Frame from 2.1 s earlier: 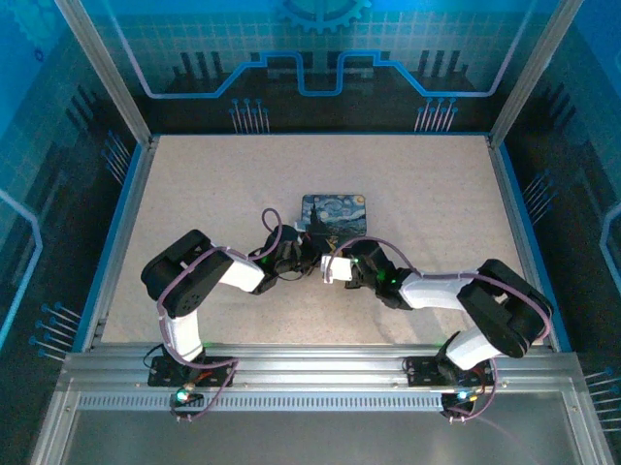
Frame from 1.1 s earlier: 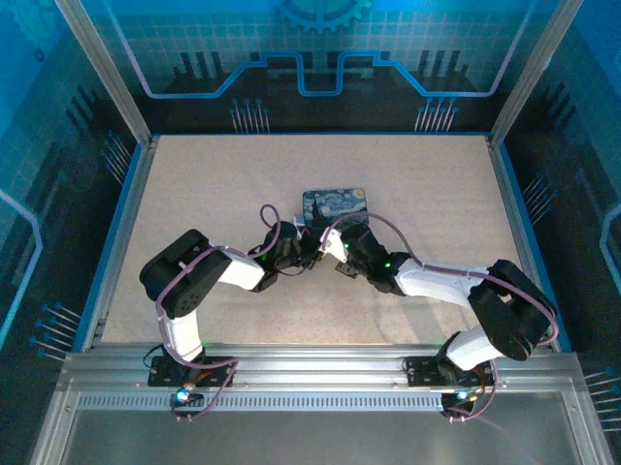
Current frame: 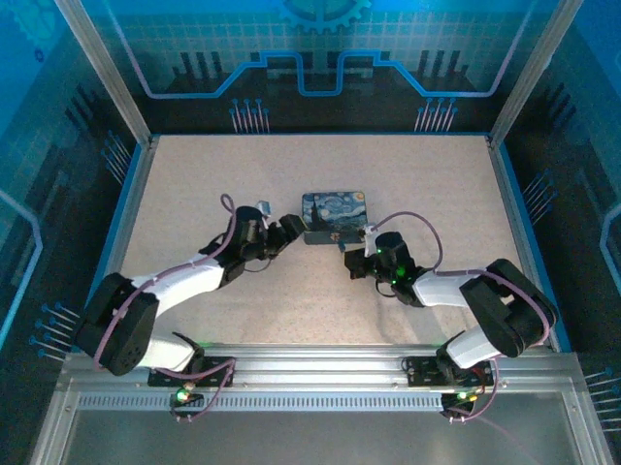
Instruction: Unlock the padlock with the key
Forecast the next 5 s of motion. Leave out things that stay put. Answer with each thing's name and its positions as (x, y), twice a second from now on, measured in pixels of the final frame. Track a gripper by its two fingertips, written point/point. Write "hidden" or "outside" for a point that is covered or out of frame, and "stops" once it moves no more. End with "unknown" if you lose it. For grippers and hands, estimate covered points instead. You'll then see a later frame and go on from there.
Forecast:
Starry Night tin box: (335, 218) (334, 218) (334, 219) (334, 219) (330, 222) (322, 230) stops
small blue padlock: (341, 245) (339, 248) (337, 250) (337, 250) (336, 253) (335, 258) stops
small silver key: (344, 254) (341, 258) (337, 261) (335, 261) (334, 263) (331, 268) stops
robot's left gripper: (289, 239)/(304, 225) (280, 199)/(305, 190) (292, 202)/(315, 196) (289, 215)/(312, 210) (286, 222)/(309, 216) (275, 242)/(298, 234) (271, 235)/(294, 227) (307, 219)/(323, 214) (322, 230)/(336, 223) (320, 235)/(334, 228) (318, 237)/(333, 230)
robot's right gripper: (345, 254)/(345, 254) (344, 260)/(344, 260) (346, 260)/(353, 262) (354, 236)/(371, 240) (354, 221)/(370, 229) (342, 209)/(354, 218) (355, 220)/(370, 226) (345, 253)/(357, 256) (335, 253)/(345, 256) (330, 249)/(338, 251) (327, 250)/(333, 251)

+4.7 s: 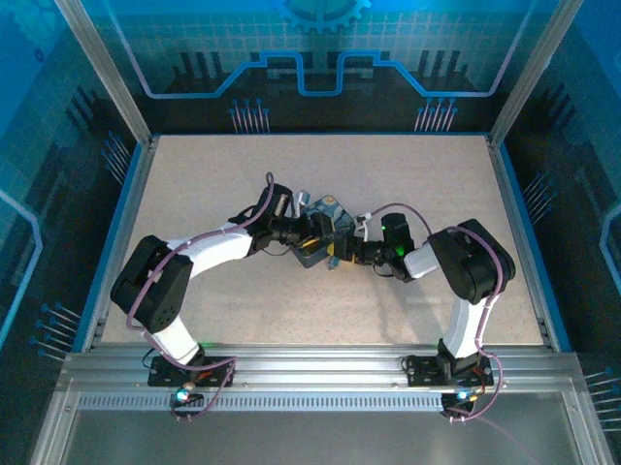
Starry Night tin box: (321, 231) (320, 231) (320, 231) (319, 232) (316, 232) (313, 233) (309, 233) stops
small blue padlock: (334, 259) (332, 260) (331, 261) (330, 261) (332, 257) (335, 256) (346, 264) (354, 277) (349, 304) stops
small silver key: (330, 268) (328, 269) (326, 270) (325, 269) (327, 265) (330, 264) (343, 274) (352, 288) (350, 316) (347, 316) (345, 313)
robot's left gripper: (319, 237)/(333, 230) (318, 237)/(333, 230) (318, 237)/(333, 230) (318, 237)/(333, 230) (318, 237)/(332, 230) (315, 240)/(330, 234) (302, 236)/(317, 227) (268, 219)/(287, 210) (243, 220)/(270, 218) (239, 224)/(267, 223) (238, 223)/(266, 222)
robot's right gripper: (328, 249)/(336, 251) (327, 251)/(333, 252) (329, 253)/(333, 254) (332, 256)/(332, 256) (335, 254)/(335, 254) (338, 248)/(338, 248) (349, 242)/(349, 242) (358, 277)/(358, 277) (351, 303)/(351, 303) (347, 298)/(348, 298) (350, 275)/(360, 273)

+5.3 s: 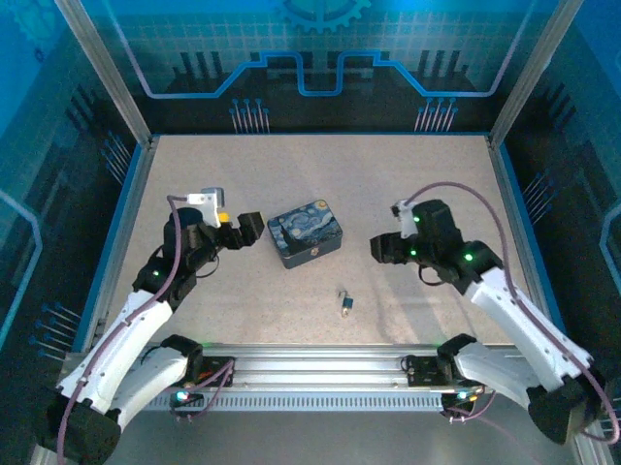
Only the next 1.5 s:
robot's left gripper: (228, 215)/(258, 214) (197, 216)/(233, 212) (202, 222)/(235, 220) (205, 221)/(237, 221)
robot's right gripper: (374, 244)/(395, 239) (406, 245)/(442, 239) (405, 230)/(438, 226) (400, 220)/(432, 216)

